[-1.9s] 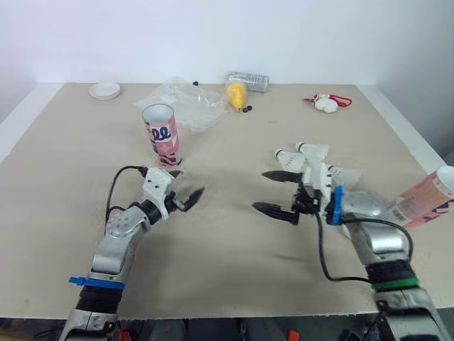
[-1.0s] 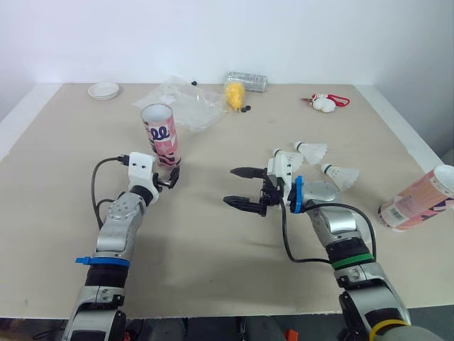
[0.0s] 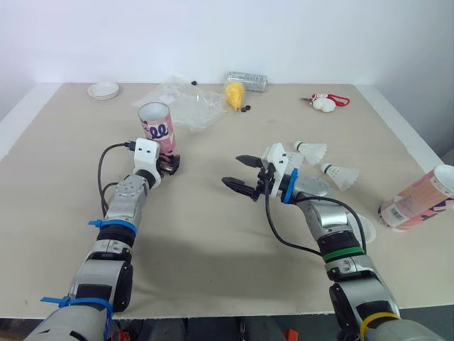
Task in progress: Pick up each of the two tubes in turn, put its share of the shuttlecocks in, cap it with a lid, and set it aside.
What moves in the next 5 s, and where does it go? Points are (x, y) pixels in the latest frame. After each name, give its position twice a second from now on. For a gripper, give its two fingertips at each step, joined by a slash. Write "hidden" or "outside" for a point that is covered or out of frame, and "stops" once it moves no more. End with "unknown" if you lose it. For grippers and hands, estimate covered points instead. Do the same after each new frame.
pink tube with dark blue lettering: (158, 134) (160, 134) (178, 152) (213, 192) (225, 211) (226, 209) (225, 207) (224, 205) stops
white shuttlecock: (289, 159) (289, 159) (289, 159) (289, 159) (289, 159) (288, 158) (286, 157) (286, 147) (275, 146) (255, 166) hidden
left gripper: (153, 152)/(179, 155) (155, 152)/(179, 155) (172, 165)/(193, 176) (202, 197)/(211, 221) (212, 213)/(210, 239) (213, 211)/(211, 237) (212, 210)/(211, 237) (212, 210)/(212, 236) stops
right gripper: (236, 158)/(221, 179) (239, 157)/(224, 180) (255, 161)/(236, 182) (280, 168)/(255, 184) (287, 168)/(261, 178) (287, 162)/(266, 168) (283, 156)/(272, 159) (283, 151)/(276, 154) (274, 156)/(270, 162) (262, 166)/(256, 179) (281, 132)/(267, 168)

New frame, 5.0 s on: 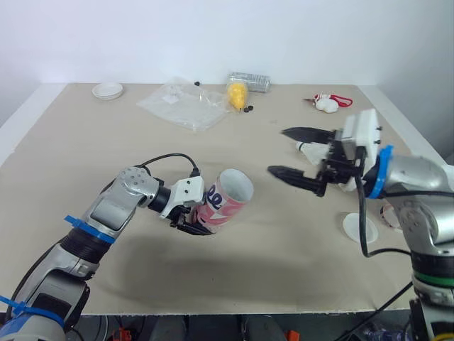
pink tube with dark blue lettering: (224, 201) (224, 201) (224, 201) (224, 201) (224, 201) (224, 201) (223, 200) (226, 188) stops
white shuttlecock: (342, 175) (342, 175) (342, 175) (342, 175) (342, 175) (341, 173) (348, 120) (266, 151) (250, 165) hidden hidden
left gripper: (212, 207)/(214, 234) (212, 206)/(214, 233) (213, 206)/(214, 233) (213, 206)/(214, 233) (212, 207)/(214, 234) (212, 207)/(214, 234) (211, 206)/(214, 232) (214, 195)/(215, 220) stops
right gripper: (281, 132)/(267, 168) (318, 151)/(296, 168) (355, 169)/(326, 168) (356, 175)/(326, 177) (343, 169)/(316, 172) (336, 169)/(328, 170) (339, 125)/(333, 129) (264, 163)/(259, 168) (250, 177)/(246, 183) (269, 105)/(257, 148) (323, 146)/(297, 151)

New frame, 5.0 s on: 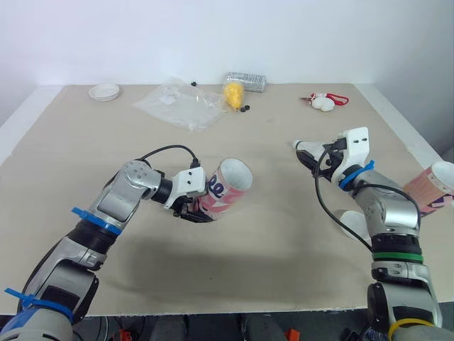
white shuttlecock: (311, 151) (309, 151) (306, 149) (302, 144) (279, 126) (251, 153) (239, 170) (233, 182) (232, 184) hidden hidden
right gripper: (323, 146)/(297, 151) (315, 144)/(290, 148) (307, 143)/(288, 145) (299, 143)/(292, 145) (285, 136)/(281, 141) (261, 162)/(257, 168) (256, 151)/(255, 165) (250, 144)/(251, 163) (228, 180)/(231, 185) (221, 191)/(224, 195) (232, 175)/(235, 179)

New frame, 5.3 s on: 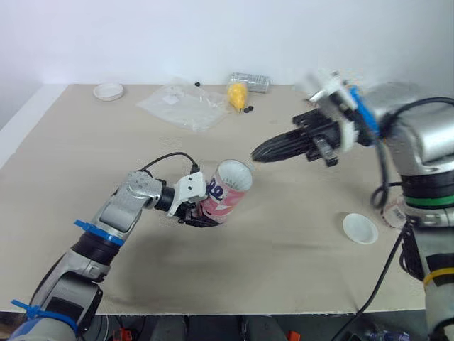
pink tube with dark blue lettering: (227, 192) (234, 192) stops
white round plastic lid: (358, 226) (358, 226) (358, 226) (358, 226) (358, 226) (354, 225) (348, 223) (325, 215) (286, 158) (241, 168) (240, 171)
left gripper: (216, 200)/(221, 224) (228, 202)/(239, 223) (234, 204)/(247, 223) stops
right gripper: (251, 154)/(253, 158) (298, 179)/(297, 186) (334, 195)/(333, 216) (345, 195)/(347, 224) (345, 195)/(350, 224) (343, 200)/(347, 221) (339, 206)/(340, 215) (321, 200)/(321, 203) (282, 137)/(283, 142) (235, 146)/(237, 151) (233, 151)/(235, 156)

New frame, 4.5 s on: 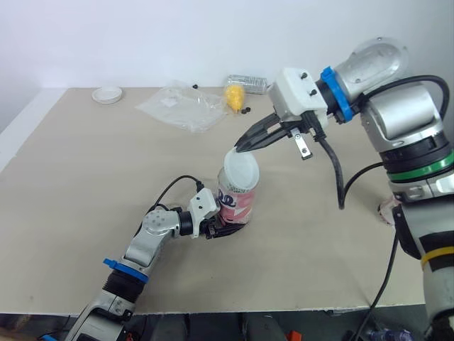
white round plastic lid: (241, 168) (240, 171) (239, 173) (238, 172) (237, 172) (236, 172) (235, 172) (233, 174) (231, 176) (234, 176) (239, 176)
left gripper: (233, 204)/(246, 224) (233, 203)/(246, 224) (233, 203)/(246, 224) (232, 203)/(245, 223) (231, 203)/(244, 223) (230, 202)/(243, 223) (230, 202)/(243, 223) (229, 202)/(242, 223) (229, 203)/(241, 224) (231, 204)/(243, 224) (225, 198)/(242, 225)
right gripper: (235, 146)/(237, 151) (233, 151)/(235, 156) (232, 152)/(234, 157) (235, 145)/(237, 150) (238, 139)/(239, 144) (237, 143)/(238, 148) (230, 162)/(232, 167) (225, 172)/(227, 177) (225, 175)/(226, 179) (226, 154)/(227, 159) (263, 165)/(260, 182)

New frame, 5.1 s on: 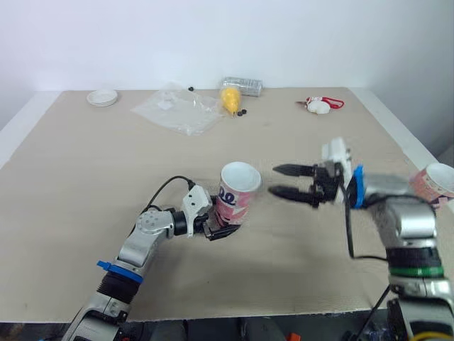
pink tube with dark blue lettering: (238, 194) (238, 194) (238, 194) (235, 196) (232, 198) (228, 198) (224, 198) (284, 164) (347, 162) (353, 171) (353, 175)
white round plastic lid: (240, 176) (240, 176) (240, 176) (238, 178) (235, 180) (230, 181) (225, 183) (296, 141) (363, 141) (367, 151) (370, 156)
left gripper: (223, 197)/(241, 225) (223, 199)/(233, 228) (204, 205)/(213, 236) (204, 209)/(212, 241) (204, 213)/(212, 246) (203, 214)/(211, 247) (202, 215)/(211, 248) (204, 212)/(212, 244) (211, 206)/(220, 238) stops
right gripper: (272, 168)/(267, 189) (262, 193)/(258, 223) (245, 202)/(240, 232) (237, 203)/(230, 232) (228, 204)/(220, 232) (222, 204)/(214, 230) (216, 204)/(209, 228) (273, 170)/(253, 187) (336, 170)/(310, 175) (344, 180)/(314, 183) (354, 197)/(319, 197)

